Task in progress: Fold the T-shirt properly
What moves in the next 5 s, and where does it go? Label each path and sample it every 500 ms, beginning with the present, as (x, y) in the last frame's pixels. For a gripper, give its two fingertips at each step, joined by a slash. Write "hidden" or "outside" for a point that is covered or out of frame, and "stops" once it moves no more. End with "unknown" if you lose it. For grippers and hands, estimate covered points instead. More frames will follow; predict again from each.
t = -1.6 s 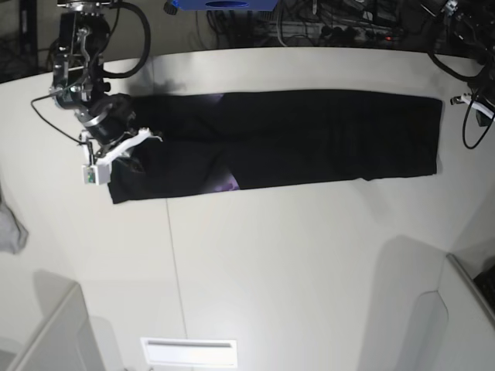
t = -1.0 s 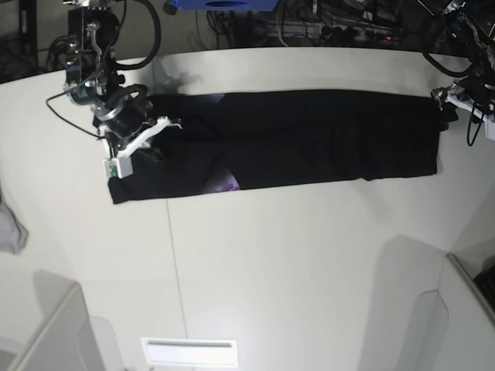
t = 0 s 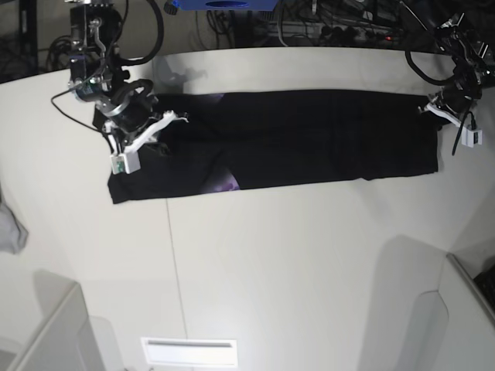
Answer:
black T-shirt with sun print: (268, 142) (268, 142) (268, 141) (263, 141) (254, 141) (247, 141) (246, 141) (244, 141) stops
robot's left gripper: (428, 130)/(424, 131) (440, 131)/(439, 131) (430, 140)/(427, 140) (373, 140)/(370, 139) (335, 142)/(333, 141) (309, 136)/(306, 134) (304, 136)/(302, 134) (301, 141)/(298, 139) (289, 148)/(286, 147) (284, 145)/(281, 144) (286, 137)/(283, 136)

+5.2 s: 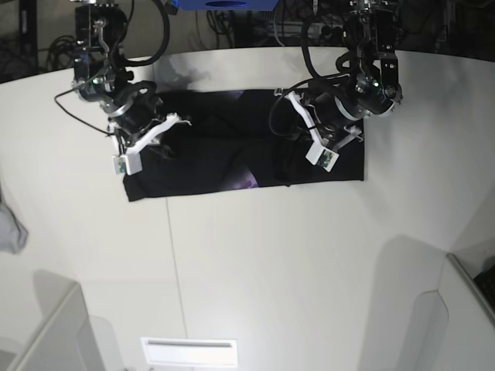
black T-shirt with sun print: (241, 141) (241, 141) (241, 141) (241, 141) (241, 141) (241, 141) (241, 141) (242, 141) (248, 140) (259, 139) (271, 138)
robot's left gripper: (286, 137)/(284, 136) (284, 135)/(282, 134) (279, 141)/(259, 130) (251, 156)/(236, 145) (404, 129)/(404, 129) (422, 105)/(422, 105) (388, 127)/(388, 127) (372, 136)/(372, 136) (360, 142)/(360, 142) (351, 153)/(351, 153) (368, 147)/(368, 147)
robot's right gripper: (173, 163)/(173, 163) (174, 161)/(173, 161) (173, 162)/(173, 162) (160, 165)/(160, 165) (138, 179)/(115, 170) (127, 172)/(108, 159) (147, 161)/(127, 152) (162, 157)/(141, 150) (152, 157)/(150, 156) (164, 161)/(161, 160) (214, 160)/(211, 159)

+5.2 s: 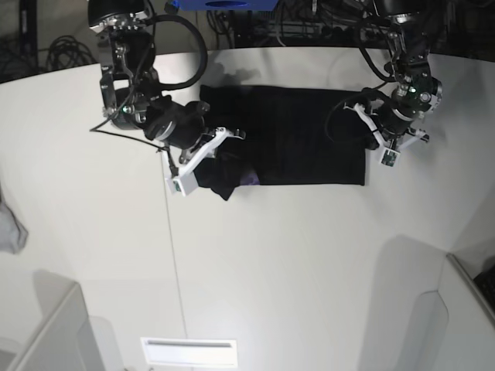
black T-shirt with sun print: (276, 138) (268, 143) (260, 146) (265, 144) (268, 143) (269, 144) (244, 151) (233, 154) stops
robot's left gripper: (364, 147)/(364, 147) (330, 145)/(330, 145) (314, 147)/(314, 147) (315, 147)/(315, 147) (315, 147)/(315, 147) (314, 147)/(314, 147) (292, 158)/(292, 158) (276, 159)/(276, 159) (296, 156)/(296, 156) (377, 140)/(377, 140) (417, 123)/(417, 123)
robot's right gripper: (235, 161)/(232, 161) (232, 174)/(229, 174) (239, 180)/(236, 180) (271, 162)/(268, 162) (281, 162)/(278, 162) (298, 164)/(295, 164) (262, 182)/(258, 182) (241, 189)/(238, 188) (252, 176)/(249, 175) (250, 168)/(247, 167) (268, 173)/(249, 169)

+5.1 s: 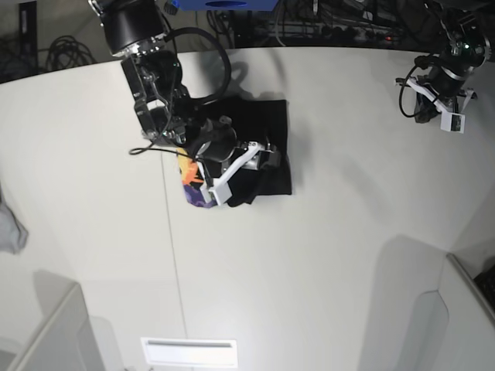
black T-shirt with sun print: (235, 151) (235, 151) (240, 150) (245, 149) (245, 149) (245, 149) (245, 149) (245, 149) (241, 150) (242, 146) (245, 141)
robot's left gripper: (416, 123)/(416, 123) (416, 123)/(416, 123) (417, 124)/(416, 124) (417, 124)/(417, 124) (385, 140)/(385, 140) (375, 168)/(349, 162) (320, 157)/(297, 151) (302, 159)/(280, 156) (278, 156)/(256, 152) (272, 150)/(267, 149) (276, 145)/(272, 143)
robot's right gripper: (272, 170)/(253, 167) (296, 169)/(274, 168) (333, 152)/(311, 157) (262, 171)/(262, 171) (235, 160)/(235, 160) (190, 164)/(190, 164) (151, 168)/(151, 168) (151, 168)/(150, 168) (150, 168)/(150, 168) (123, 167)/(123, 166) (114, 155)/(114, 155)

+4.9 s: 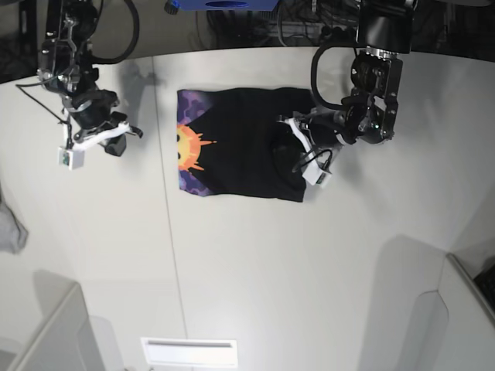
black T-shirt with sun print: (244, 143) (248, 133) (247, 130) (243, 134) (233, 132) (227, 124) (226, 124) (226, 128) (225, 145) stops
robot's left gripper: (275, 146)/(271, 145) (278, 147)/(274, 143) (268, 156)/(267, 150) (254, 168)/(254, 162) (242, 170)/(243, 164) (224, 163)/(226, 157) (225, 162)/(227, 156) (222, 176)/(229, 155) (219, 231)/(221, 197) (257, 250)/(257, 249) (312, 137)/(312, 137)
robot's right gripper: (116, 159)/(115, 159) (116, 140)/(116, 140) (116, 124)/(115, 124) (118, 123)/(118, 123) (119, 123)/(119, 123) (117, 116)/(116, 116) (118, 116)/(117, 116) (118, 116)/(117, 116) (119, 116)/(119, 116) (115, 112)/(114, 111) (120, 107)/(120, 107)

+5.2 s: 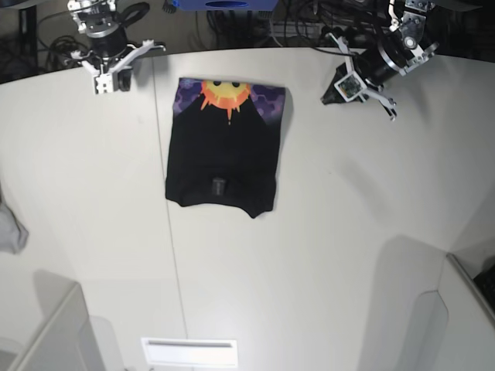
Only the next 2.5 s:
robot's left gripper: (323, 104)/(323, 104) (341, 34)/(341, 34) outside outside outside (305, 4)/(305, 4)
robot's right gripper: (125, 94)/(125, 94) (127, 34)/(127, 34) outside outside outside outside

